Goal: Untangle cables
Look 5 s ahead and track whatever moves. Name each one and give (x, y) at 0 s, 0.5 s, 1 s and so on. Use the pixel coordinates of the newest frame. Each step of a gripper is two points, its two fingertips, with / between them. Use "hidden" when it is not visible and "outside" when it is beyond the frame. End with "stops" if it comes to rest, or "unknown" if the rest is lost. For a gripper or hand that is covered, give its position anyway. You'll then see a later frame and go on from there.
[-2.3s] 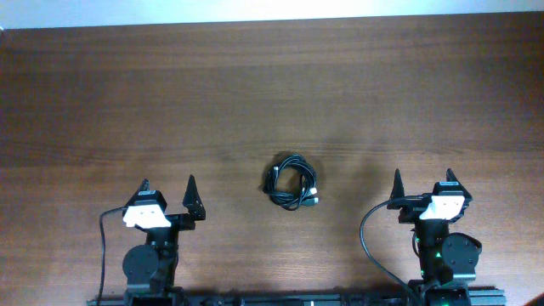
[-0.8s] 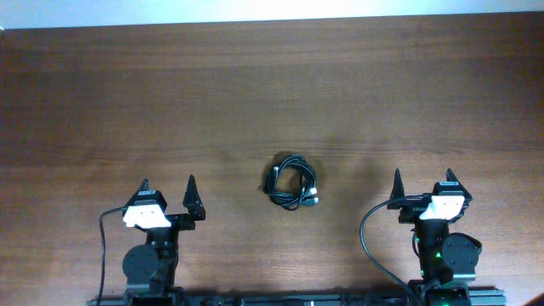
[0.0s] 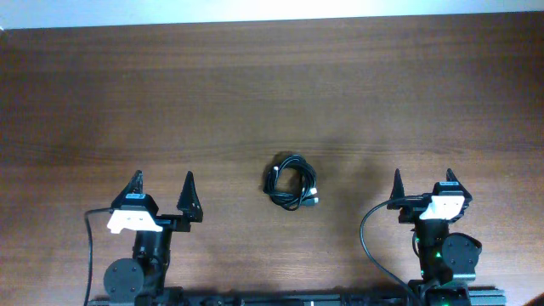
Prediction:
coiled black cable bundle: (291, 182) (291, 182) (291, 182) (291, 182) (291, 182) (291, 183) (289, 184) (281, 180) (269, 172) stops
robot's left gripper: (140, 179)/(189, 178) (140, 179)/(189, 178) (138, 162)/(188, 161) (205, 133)/(241, 149) (233, 155)/(268, 151) (247, 185)/(282, 180) (272, 197)/(278, 194) (252, 184)/(255, 180) (255, 195)/(259, 175) (242, 145)/(270, 143) (242, 133)/(263, 151)

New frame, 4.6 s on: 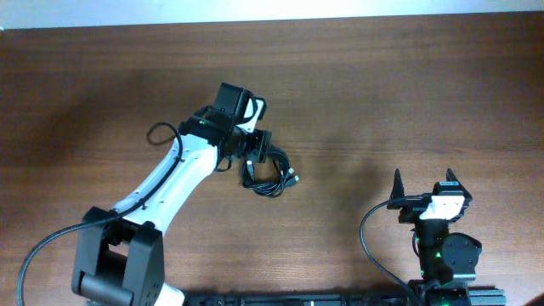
coiled black cable bundle: (267, 171) (267, 171) (266, 171) (270, 170) (275, 167) (274, 164) (270, 146) (266, 136) (261, 133) stops
robot's left gripper: (241, 140)/(266, 146) (242, 137)/(263, 155) (250, 154)/(254, 158) (249, 170)/(251, 169) (246, 172)/(269, 162) (249, 158)/(250, 158) (244, 137)/(245, 137) (239, 139)/(240, 139) (239, 139)/(240, 139) (232, 137)/(233, 137) (232, 137)/(233, 136)
robot's right gripper: (398, 170)/(445, 170) (398, 170)/(445, 170) (398, 170)/(445, 170) (398, 170)/(445, 170) (398, 170)/(445, 170) (398, 170)/(445, 170) (398, 170)/(445, 170) (366, 183)/(379, 182) (366, 180)/(373, 183) (327, 155)/(339, 155) (274, 164)/(291, 162)

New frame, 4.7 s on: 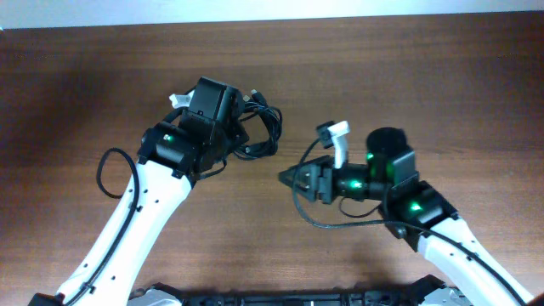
coiled black cable bundle: (254, 128) (264, 131) (273, 134) (281, 137) (283, 140) (253, 143) (262, 156) (264, 162) (267, 164) (270, 162) (254, 155)
robot's left gripper: (228, 136)/(229, 136) (242, 139)/(243, 139) (248, 139)/(249, 139) (264, 135)/(265, 134) (260, 134)/(260, 134) (235, 137)/(235, 137) (245, 145)/(245, 145) (250, 150)/(251, 150) (254, 148)/(255, 148) (261, 146)/(262, 146) (247, 135)/(248, 135)
robot's right gripper: (281, 176)/(289, 171) (274, 161)/(293, 160) (284, 149)/(284, 150) (296, 146)/(296, 146) (288, 144)/(301, 151) (289, 178)/(296, 175) (251, 187)/(260, 173) (255, 181)/(265, 166) (259, 175)/(259, 174) (274, 159)/(275, 158) (279, 171)/(300, 152)

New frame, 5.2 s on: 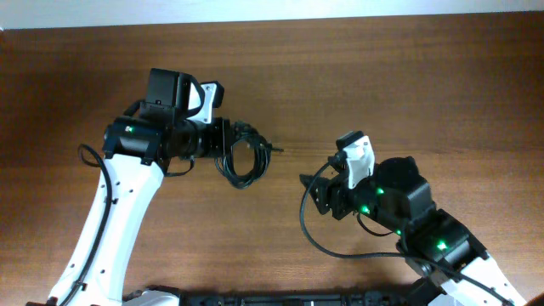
coiled black cable bundle: (243, 154) (254, 173) (242, 164) (239, 157) (256, 155) (272, 152) (275, 144) (270, 135) (247, 127) (257, 130) (256, 135)
robot's left gripper: (232, 139)/(233, 139) (246, 155)/(246, 155) (211, 137)/(212, 137) (230, 143)/(230, 143) (254, 165)/(254, 166) (230, 144)/(260, 162) (254, 154)/(264, 155) (237, 142)/(243, 140) (224, 138)/(229, 136) (231, 138)/(236, 137) (233, 142)/(238, 142)
robot's right gripper: (301, 178)/(326, 161) (281, 187)/(295, 173) (271, 197)/(272, 194) (271, 195)/(292, 167) (273, 179)/(286, 163) (287, 154)/(288, 153) (291, 150)/(292, 150) (286, 152)/(300, 155) (281, 175)/(300, 160) (281, 178)/(281, 178) (267, 159)/(267, 158)

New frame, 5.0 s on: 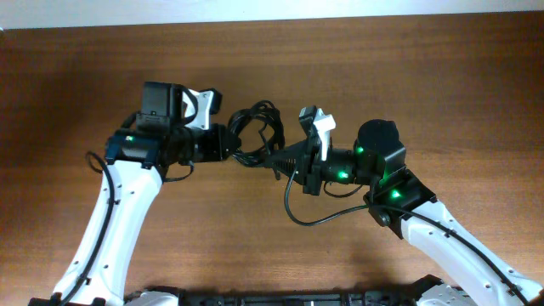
coiled black cable bundle: (256, 135) (260, 139) (265, 142) (271, 141) (280, 138) (287, 137) (292, 140) (295, 144) (279, 135) (257, 138) (279, 175)
robot's left gripper: (233, 142)/(238, 142) (251, 148)/(256, 148) (267, 155)/(272, 156) (242, 149)/(246, 150) (259, 144)/(261, 144) (267, 141)/(269, 143) (268, 141)/(270, 143) (279, 151)/(280, 153) (250, 136)/(251, 137) (233, 141)/(236, 141) (261, 172)/(263, 174)
robot's right gripper: (267, 159)/(267, 158) (284, 148)/(284, 148) (275, 150)/(288, 145) (310, 135)/(329, 134) (304, 127)/(312, 127) (288, 132)/(293, 125) (289, 129)/(292, 123) (289, 128)/(293, 129) (293, 124)/(301, 128) (309, 121)/(318, 123) (305, 139)/(306, 121)

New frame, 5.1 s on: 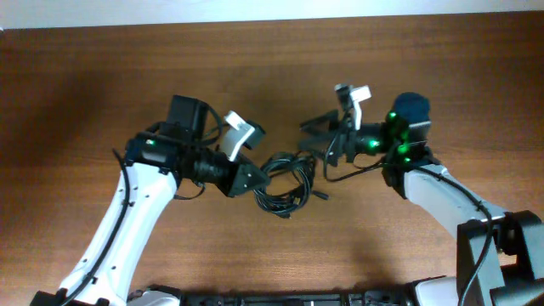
coiled black cable bundle: (286, 184) (279, 183) (280, 162) (280, 150) (280, 149) (248, 133) (245, 130) (244, 131) (244, 136) (250, 146) (250, 148)
robot's left gripper: (267, 177)/(270, 179) (261, 162)/(264, 164) (241, 157)/(258, 153) (241, 155)/(262, 147) (263, 148)/(264, 148) (228, 135)/(230, 134) (226, 133)/(227, 132) (225, 133)/(226, 133) (223, 138)/(224, 137) (228, 141)/(229, 140) (224, 134)/(225, 133)
robot's right gripper: (297, 147)/(299, 131) (276, 171)/(276, 169) (285, 150)/(285, 149) (284, 139)/(284, 139) (283, 138)/(283, 138) (279, 137)/(285, 139) (277, 143)/(284, 138) (276, 154)/(280, 147) (268, 147)/(270, 145) (284, 147)/(284, 147) (284, 156)/(299, 153)

